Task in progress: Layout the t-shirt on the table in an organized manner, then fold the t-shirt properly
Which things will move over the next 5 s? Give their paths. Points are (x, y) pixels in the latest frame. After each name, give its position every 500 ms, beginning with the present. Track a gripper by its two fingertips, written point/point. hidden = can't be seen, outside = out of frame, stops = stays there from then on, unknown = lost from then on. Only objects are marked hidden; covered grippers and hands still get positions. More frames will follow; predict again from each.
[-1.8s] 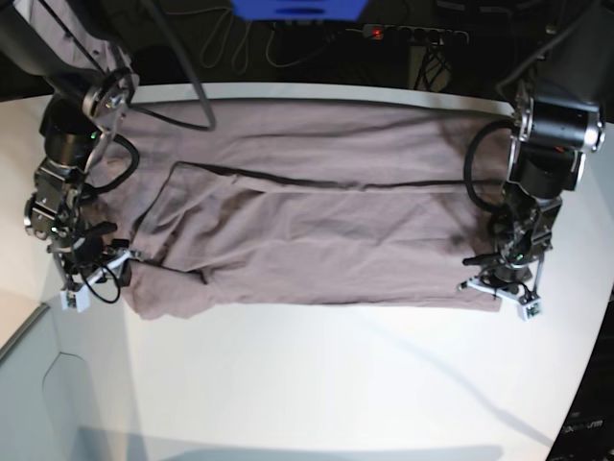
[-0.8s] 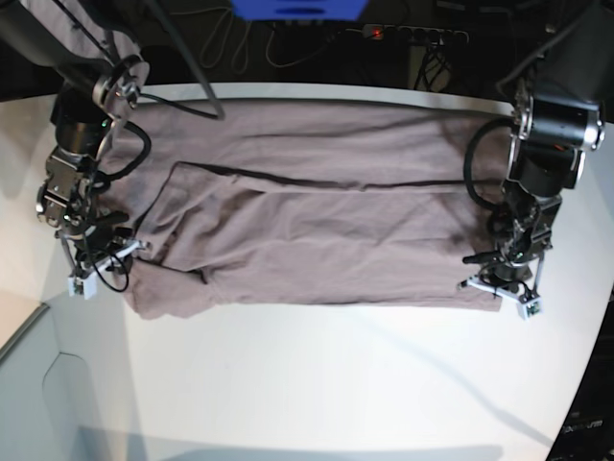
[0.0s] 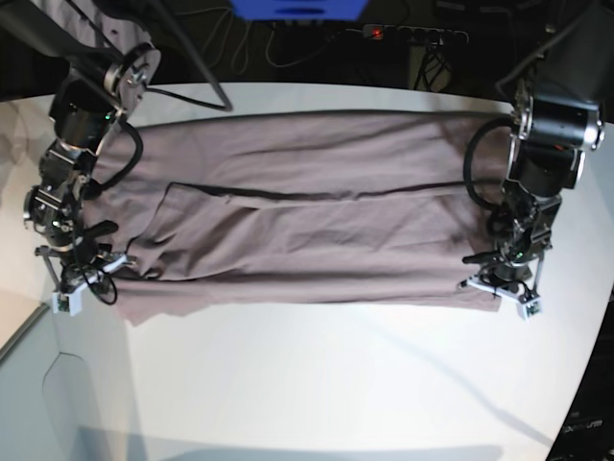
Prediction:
mauve t-shirt: (301, 212) (303, 215) (305, 217) (305, 217) (305, 217) (305, 217) (305, 215) (298, 201) (294, 191) stops
robot's right gripper: (104, 290)/(102, 290) (112, 293)/(101, 291) (129, 298)/(116, 295) (142, 304)/(124, 302) (153, 290)/(136, 288) (113, 286)/(92, 284) (129, 224)/(109, 223) (133, 179)/(111, 178) (103, 181)/(82, 178) (108, 241)/(86, 237) (124, 246)/(100, 243)

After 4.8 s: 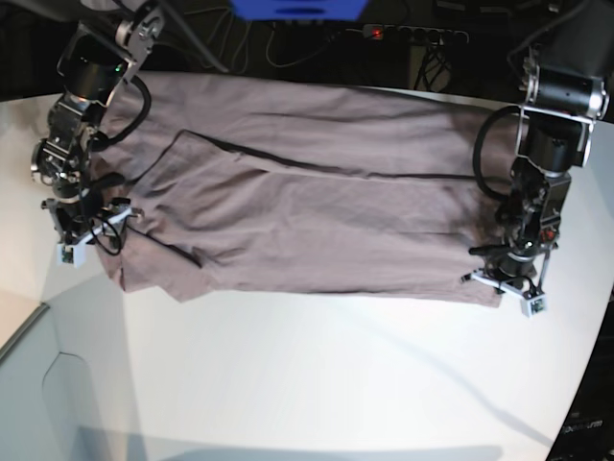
mauve t-shirt: (293, 190) (293, 190) (293, 190) (293, 191) (291, 193) (291, 192) (291, 189) (293, 175) (293, 165) stops
robot's left gripper: (501, 288)/(500, 288) (501, 288)/(500, 288) (501, 288)/(500, 288) (502, 288)/(501, 288) (500, 299)/(499, 300) (496, 306)/(495, 306) (511, 305)/(509, 306) (519, 279)/(518, 280) (516, 242)/(515, 243) (518, 232)/(509, 238) (548, 245)/(529, 258)
robot's right gripper: (120, 243)/(96, 240) (132, 245)/(108, 243) (121, 237)/(120, 237) (108, 264)/(106, 264) (106, 285)/(105, 285) (101, 285)/(99, 285) (101, 273)/(99, 273) (86, 211)/(84, 211) (88, 188)/(86, 188) (96, 178)/(94, 177) (97, 179)/(95, 179)

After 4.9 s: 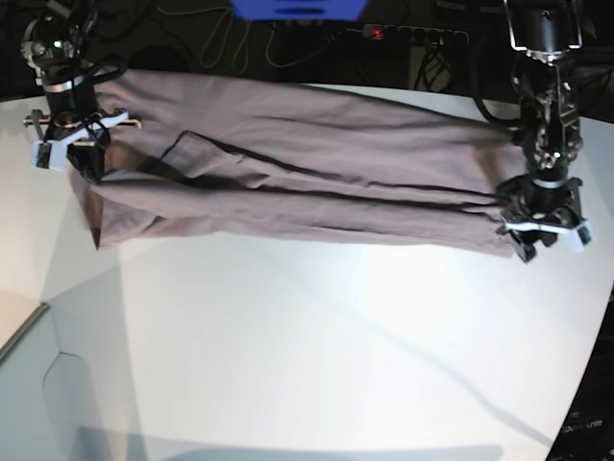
mauve t-shirt: (291, 161) (291, 161) (291, 161) (291, 161) (292, 164) (297, 177) (295, 198) (299, 187) (300, 167) (295, 162) (295, 159)
robot's left gripper: (543, 243)/(524, 256) (535, 262)/(516, 275) (527, 263)/(508, 275) (507, 265)/(503, 267) (507, 278)/(506, 278) (526, 317)/(525, 318) (531, 343)/(530, 344) (528, 313)/(527, 314) (546, 274)/(545, 275) (530, 235)/(529, 235) (545, 238)/(544, 239)
robot's right gripper: (97, 179)/(95, 179) (97, 180)/(95, 180) (97, 180)/(95, 180) (97, 179)/(95, 179) (97, 180)/(95, 180) (80, 254)/(79, 254) (73, 318)/(72, 318) (83, 240)/(82, 240) (97, 170)/(95, 170) (105, 141)/(103, 141) (89, 124)/(87, 124)

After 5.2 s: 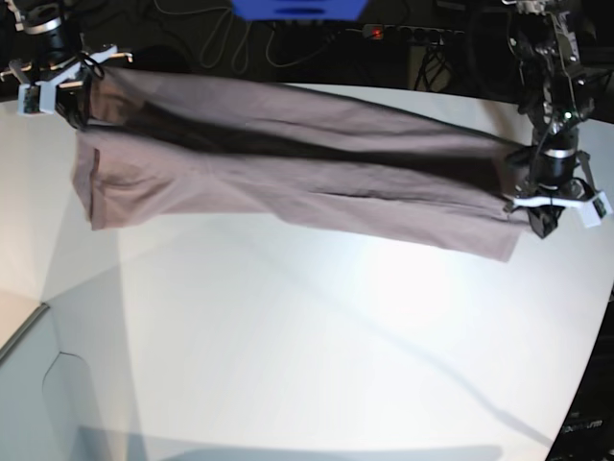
robot's left gripper: (543, 232)/(543, 233) (542, 221)/(541, 221) (553, 195)/(552, 196) (541, 187)/(540, 188) (542, 191)/(541, 192) (543, 192)/(542, 192) (544, 190)/(544, 191) (545, 191)/(544, 192) (553, 183)/(535, 203) (548, 173)/(526, 198) (546, 175)/(523, 198)
robot's right gripper: (83, 122)/(81, 122) (112, 99)/(110, 99) (111, 104)/(110, 104) (119, 92)/(118, 92) (123, 71)/(122, 71) (157, 71)/(155, 72) (105, 120)/(103, 120) (117, 138)/(115, 138) stops

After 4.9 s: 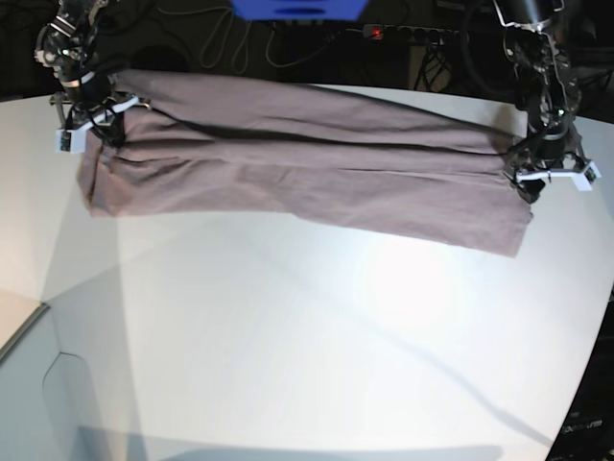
mauve t-shirt: (298, 152) (298, 152) (299, 152) (302, 151) (300, 152) (298, 153) (294, 153) (281, 152) (265, 150) (255, 150) (250, 149)
robot's left gripper: (551, 171)/(529, 196) (535, 182)/(523, 193) (530, 182)/(528, 184) (536, 186)/(534, 188) (534, 197)/(531, 199) (530, 194)/(528, 195) (508, 199)/(506, 201) (452, 195)/(449, 196) (367, 191)/(364, 192) (312, 167)/(309, 166) (287, 161)/(284, 159)

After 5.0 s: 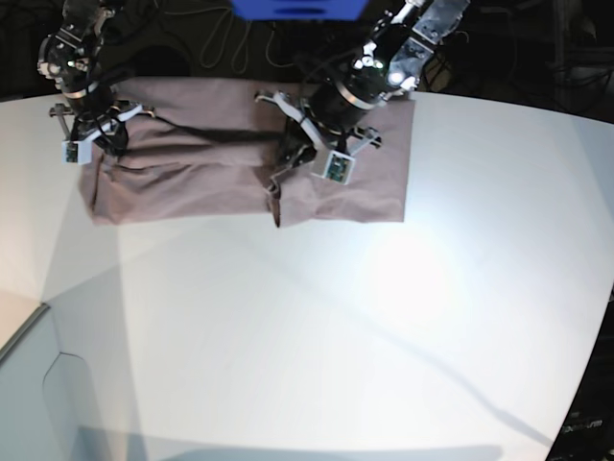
robot's left gripper: (287, 161)/(283, 160) (288, 161)/(284, 160) (278, 143)/(275, 142) (275, 146)/(272, 144) (278, 143)/(275, 141) (278, 143)/(275, 141) (272, 147)/(269, 146) (272, 147)/(269, 145) (272, 147)/(269, 145) (270, 167)/(247, 155) (309, 194)/(285, 185)

